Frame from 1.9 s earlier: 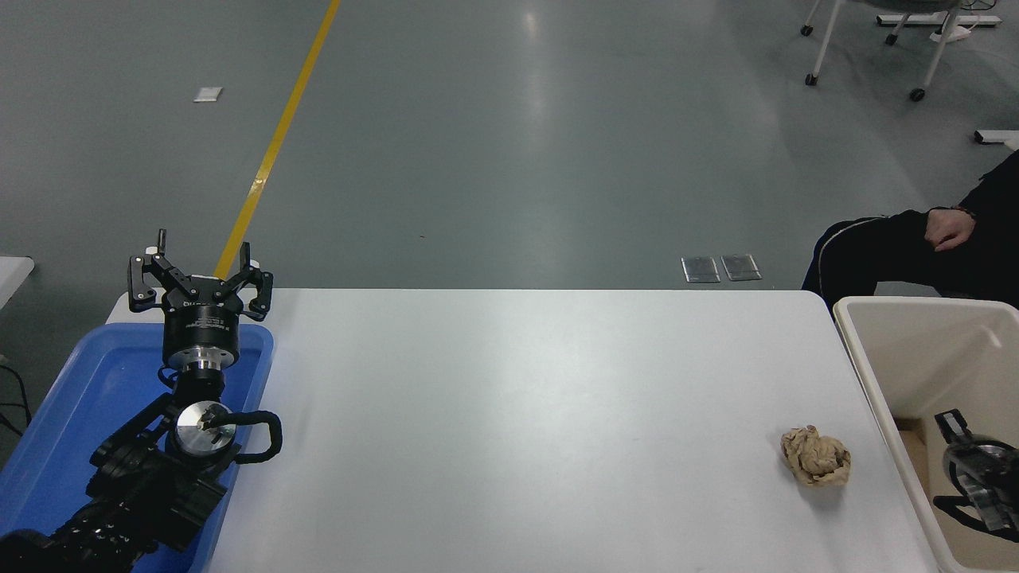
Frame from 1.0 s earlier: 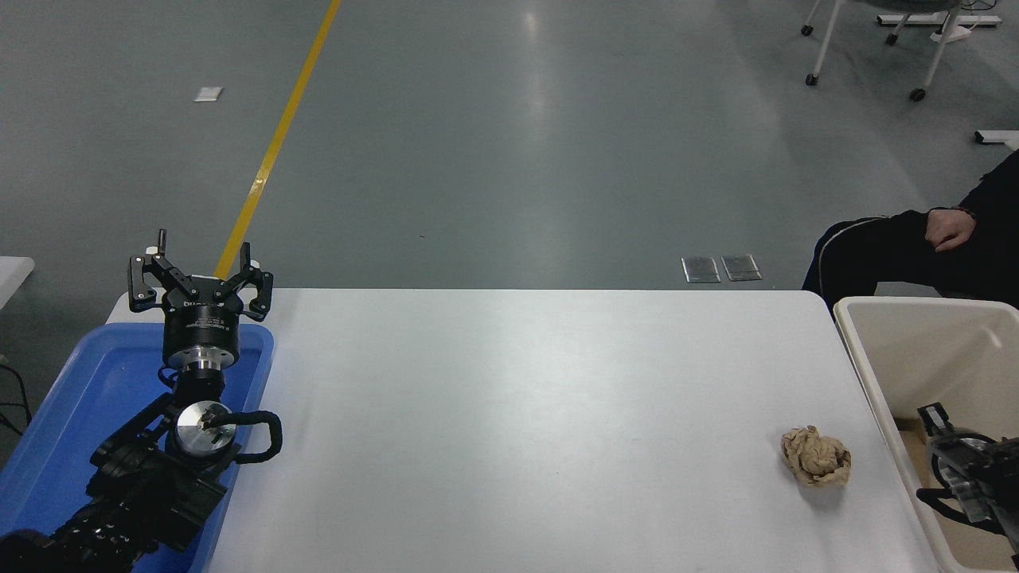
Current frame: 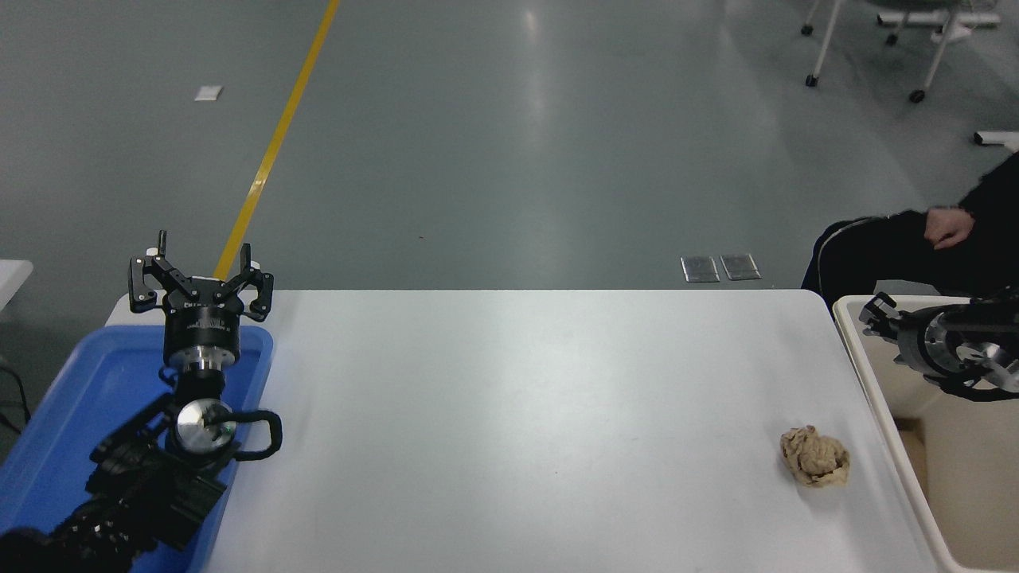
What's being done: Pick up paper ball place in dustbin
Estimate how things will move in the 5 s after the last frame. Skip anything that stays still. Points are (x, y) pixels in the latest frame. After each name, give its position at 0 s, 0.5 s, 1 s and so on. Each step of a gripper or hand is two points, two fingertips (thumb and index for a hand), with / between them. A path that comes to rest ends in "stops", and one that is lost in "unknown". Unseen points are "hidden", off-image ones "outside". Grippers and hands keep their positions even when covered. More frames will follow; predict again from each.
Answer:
robot's right gripper: (870, 326)/(921, 377) (762, 226)/(827, 264) (704, 263)/(781, 294) (712, 323)/(797, 351) (751, 359)/(838, 392) (737, 375)/(800, 427) (824, 367)/(864, 428) (851, 426)/(907, 478) (814, 445)/(870, 496) (782, 433)/(833, 484) (795, 454)/(812, 470)

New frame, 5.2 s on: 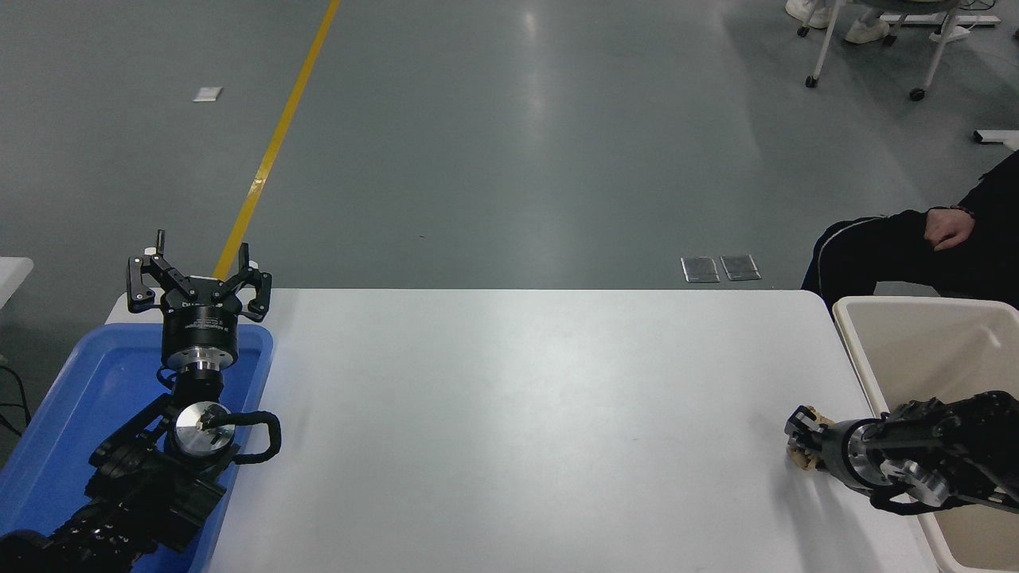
crumpled brown paper ball: (815, 442) (835, 426) (869, 403) (909, 351) (941, 309) (965, 289) (979, 324) (994, 363) hidden hidden hidden
human hand: (927, 237)/(936, 248) (927, 237)/(937, 248) (931, 229)/(940, 240) (941, 176)/(943, 189) outside outside outside (1006, 205)/(1013, 220) (986, 186)/(991, 200) (971, 172)/(976, 185) outside
robot's right gripper: (807, 456)/(807, 456) (825, 440)/(825, 440) (862, 430)/(862, 430) (907, 373)/(907, 373) (949, 324)/(949, 324) (974, 312)/(974, 312) (977, 347)/(977, 347) (982, 380)/(992, 389) (969, 396)/outside (929, 373)/(983, 423) (830, 331)/(887, 373)

